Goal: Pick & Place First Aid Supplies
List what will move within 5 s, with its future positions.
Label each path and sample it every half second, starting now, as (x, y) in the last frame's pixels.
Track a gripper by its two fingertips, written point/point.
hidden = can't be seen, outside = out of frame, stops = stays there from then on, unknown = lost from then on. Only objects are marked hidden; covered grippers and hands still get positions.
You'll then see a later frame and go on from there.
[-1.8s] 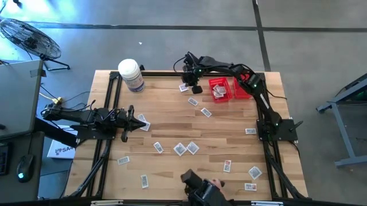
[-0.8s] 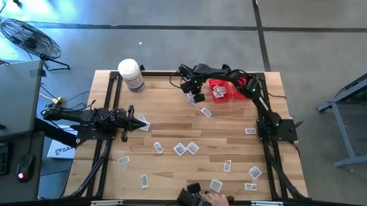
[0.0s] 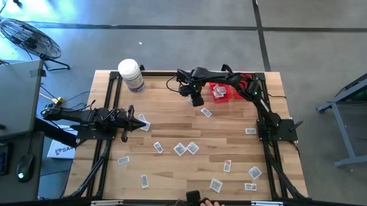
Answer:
square white wipe packet: (191, 96) hidden hidden (191, 96) hidden hidden hidden hidden hidden hidden (220, 94)
robot's right gripper: (195, 97)/(194, 95) (195, 99)/(194, 95) (196, 99)/(195, 95) (198, 99)/(197, 95) (198, 99)/(198, 98) (197, 97)/(197, 97) (196, 91)/(196, 91) (217, 87)/(217, 87) (228, 92)/(228, 92) (224, 100)/(224, 100) (225, 129)/(225, 127)

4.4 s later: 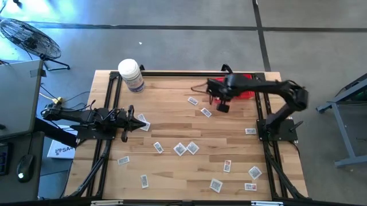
small white packet with red mark: (227, 166) (227, 166) (227, 166) (227, 166) (227, 166) (227, 166) (224, 157) hidden hidden hidden hidden
robot's right gripper: (225, 96)/(225, 96) (225, 122)/(225, 121) (224, 150)/(224, 145) (228, 161)/(227, 156) (227, 163)/(226, 158) (226, 162)/(225, 159) (223, 155)/(223, 155) (228, 109)/(228, 109) (249, 83)/(249, 83) (244, 85)/(244, 85) (242, 82)/(246, 80)

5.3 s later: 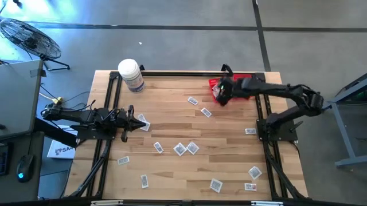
robot's right gripper: (226, 93)/(229, 91) (203, 129)/(204, 125) (200, 125)/(202, 121) (199, 112)/(202, 109) (199, 117)/(202, 115) (197, 128)/(199, 124) (197, 132)/(198, 128) (199, 135)/(199, 130) (200, 132)/(200, 131) (201, 120)/(201, 120) (236, 91)/(236, 91)

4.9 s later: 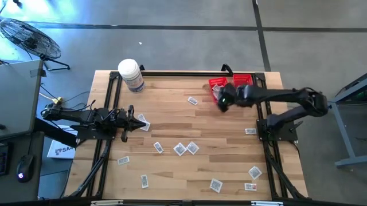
small white rectangular packet: (251, 131) (251, 131) (251, 131) (251, 131) (251, 131) (251, 131) (251, 131) (241, 131) (231, 131) stops
robot's right gripper: (229, 96)/(229, 96) (242, 81)/(242, 81) (242, 83)/(243, 82) (235, 101)/(238, 98) (242, 123)/(246, 117) (242, 129)/(247, 123) (243, 135)/(248, 131) (244, 136)/(248, 132) (223, 135)/(226, 130) (227, 132)/(230, 127) (225, 129)/(227, 124)

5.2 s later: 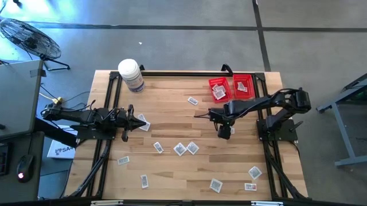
small white rectangular packet: (229, 130) hidden hidden hidden hidden (232, 82) (232, 81) hidden hidden hidden hidden
robot's right gripper: (224, 129)/(225, 123) (223, 132)/(224, 127) (224, 130)/(224, 128) (227, 115)/(227, 115) (238, 83)/(238, 83) (239, 86)/(240, 86) (231, 83)/(235, 81) (192, 98)/(194, 95) (185, 100)/(188, 97) (187, 100)/(190, 97) (191, 100)/(192, 99)

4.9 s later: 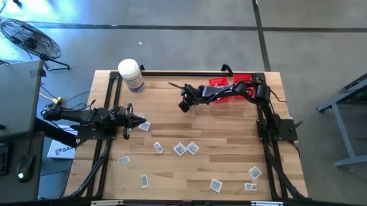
robot's right gripper: (190, 100)/(192, 99) (190, 99)/(190, 99) (188, 97)/(188, 97) (188, 101)/(190, 98) (190, 103)/(191, 99) (190, 102)/(192, 99) (190, 101)/(190, 101) (187, 99)/(188, 99) (196, 94)/(196, 94) (234, 82)/(234, 82) (242, 85)/(242, 85)

